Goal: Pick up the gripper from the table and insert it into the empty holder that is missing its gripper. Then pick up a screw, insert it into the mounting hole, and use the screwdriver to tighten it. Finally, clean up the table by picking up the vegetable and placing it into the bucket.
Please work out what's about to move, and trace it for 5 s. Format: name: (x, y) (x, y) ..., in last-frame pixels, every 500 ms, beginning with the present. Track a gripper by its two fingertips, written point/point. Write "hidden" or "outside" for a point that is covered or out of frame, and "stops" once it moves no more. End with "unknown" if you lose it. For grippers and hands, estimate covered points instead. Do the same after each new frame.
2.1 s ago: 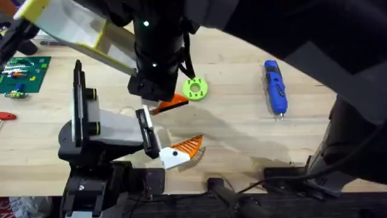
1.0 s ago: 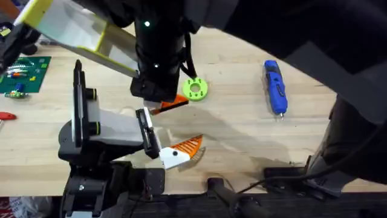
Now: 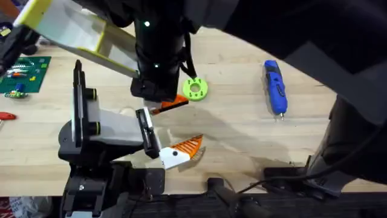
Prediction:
right gripper: (158, 101)/(160, 98) (158, 102)/(160, 98) (159, 102)/(160, 99) (159, 102)/(160, 99) (159, 103)/(160, 100) (158, 104)/(160, 101) (158, 105)/(160, 102) (158, 105)/(160, 102) (158, 110)/(161, 97) (167, 116)/(173, 84) (183, 111)/(195, 72)

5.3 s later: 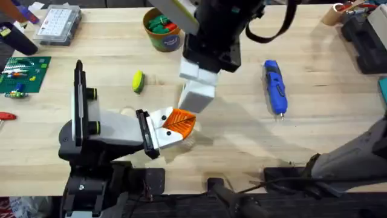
blue electric screwdriver: (276, 88) (276, 88) (276, 88) (276, 88) (276, 88) (276, 88) (276, 88) (276, 88) (276, 88) (278, 87) (281, 60)
right gripper: (186, 105)/(204, 68) (190, 98)/(211, 66) (213, 82)/(240, 63) (267, 73)/(296, 65) (272, 76)/(301, 74) (262, 76)/(290, 75) (259, 79)/(287, 78) (258, 83)/(285, 81) (260, 85)/(284, 83) (267, 84)/(284, 82) (272, 64)/(288, 64)

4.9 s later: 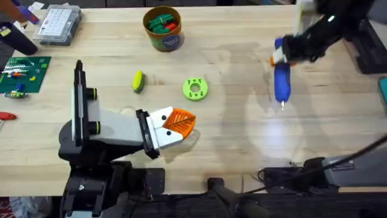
blue electric screwdriver: (282, 71) (276, 15) (236, 2) hidden hidden (163, 11) (162, 21) (159, 34) (152, 44) (148, 48) (148, 50)
right gripper: (272, 64)/(288, 64) outside outside outside outside outside outside outside (130, 26)/(115, 7) (128, 37)/(110, 14) (132, 48)/(115, 23)

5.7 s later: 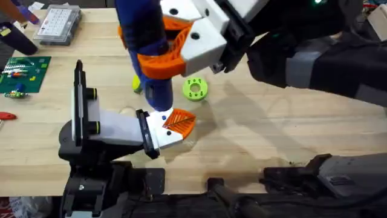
blue electric screwdriver: (148, 53) (147, 56) (145, 58) (145, 60) (145, 62) stops
right gripper: (139, 64)/(120, 35) (139, 71)/(121, 43) (139, 79)/(121, 51) (139, 83)/(122, 56) (139, 85)/(122, 59) stops

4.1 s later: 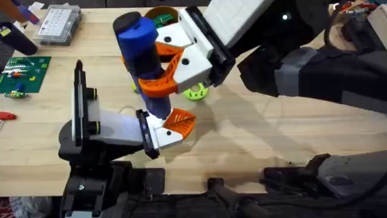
blue electric screwdriver: (145, 64) (145, 64) (145, 64) (145, 65) (144, 55) (159, 31) (192, 27) (215, 41) (237, 55) (251, 64) (251, 65)
small black screw: hidden hidden hidden hidden hidden (164, 117) (163, 116) (160, 114) (157, 111) (152, 106) (145, 97)
left gripper: (196, 116)/(196, 117) (196, 116)/(196, 117) (196, 116)/(196, 117) (196, 116)/(196, 117) (196, 116)/(196, 117) (196, 116)/(196, 117) (195, 114)/(195, 116) (191, 110)/(191, 111) (188, 106)/(188, 107) (183, 99)/(187, 104) (174, 91)/(189, 103)
right gripper: (139, 85)/(122, 60) (139, 85)/(122, 60) (139, 85)/(122, 60) (140, 86)/(122, 61) (136, 69)/(117, 42) (129, 40)/(109, 12) outside outside outside (240, 67)/(243, 52) (239, 56)/(245, 39)

